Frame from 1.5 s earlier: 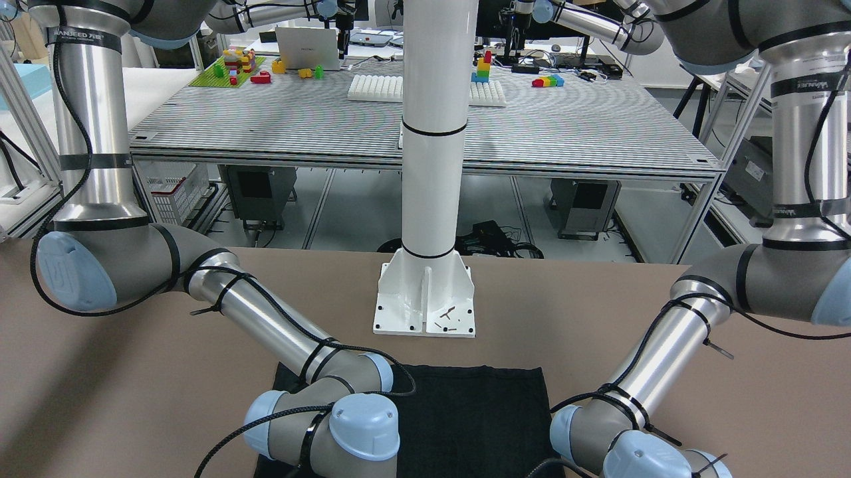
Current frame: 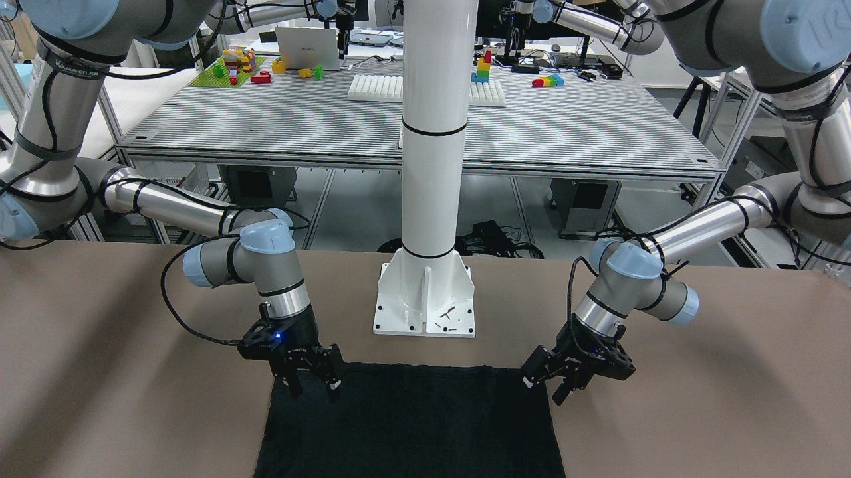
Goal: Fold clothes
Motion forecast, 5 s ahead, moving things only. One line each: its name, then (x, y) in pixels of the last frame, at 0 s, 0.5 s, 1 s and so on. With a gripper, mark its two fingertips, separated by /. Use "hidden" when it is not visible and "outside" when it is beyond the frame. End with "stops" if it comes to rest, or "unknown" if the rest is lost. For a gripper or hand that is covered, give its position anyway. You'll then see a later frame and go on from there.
left gripper: (296, 397)/(335, 400) (282, 381)/(316, 383) (267, 366)/(296, 366) (266, 364)/(296, 364) (267, 364)/(298, 365) (268, 364)/(298, 366) (264, 365)/(293, 368) (267, 364)/(291, 368) (274, 363)/(291, 365) (282, 362)/(291, 362) (287, 363)/(293, 362)
right gripper: (525, 385)/(556, 402) (524, 375)/(554, 385) (523, 365)/(552, 367) (525, 366)/(548, 368) (527, 368)/(544, 371) (530, 369)/(541, 373) (532, 370)/(538, 372) stops

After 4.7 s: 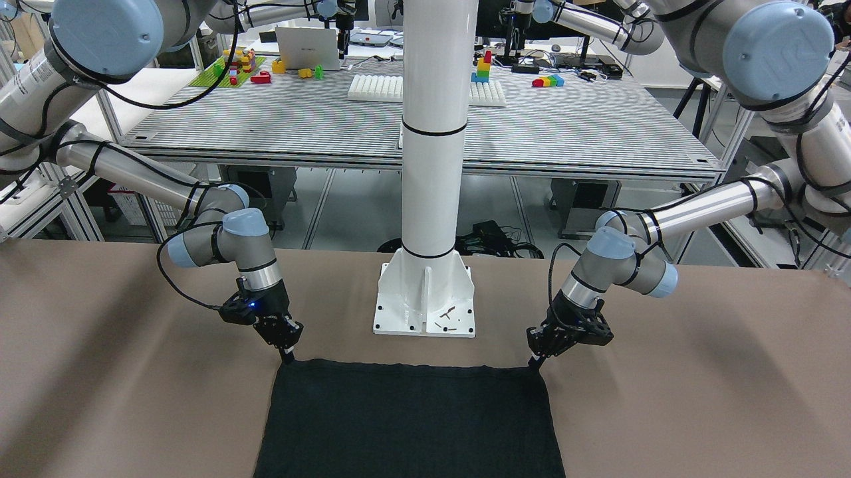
black T-shirt: (410, 422) (412, 421) (414, 419) (417, 409) (421, 400) (423, 390) (423, 379) (421, 391) (417, 419) (414, 443) (411, 449)
left gripper: (286, 361)/(291, 361) (289, 364)/(294, 363) (292, 363)/(297, 362) (295, 334)/(300, 333) (298, 304)/(303, 303) (294, 285)/(299, 284) (283, 277)/(289, 276) (264, 308)/(269, 307) (238, 367)/(244, 364) (217, 422)/(224, 420) (214, 457)/(221, 455)
right gripper: (532, 368)/(536, 369) (542, 368)/(546, 370) (551, 366)/(556, 368) (552, 339)/(557, 341) (554, 312)/(558, 315) (557, 302)/(561, 305) (562, 309)/(566, 312) (575, 351)/(580, 354) (593, 417)/(599, 420) (608, 467)/(614, 471) outside

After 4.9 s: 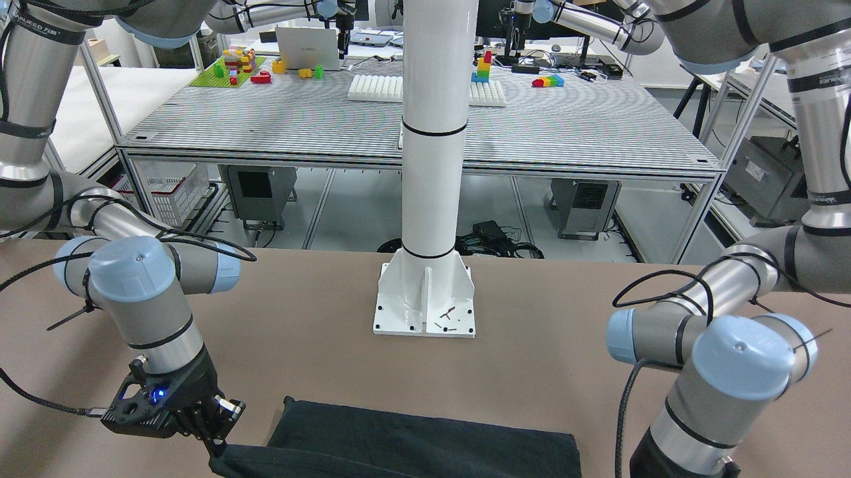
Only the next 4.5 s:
right gripper: outside outside outside outside outside (594, 471)/(622, 476) (568, 455)/(592, 467) (569, 444)/(583, 453) (581, 439)/(586, 443) outside

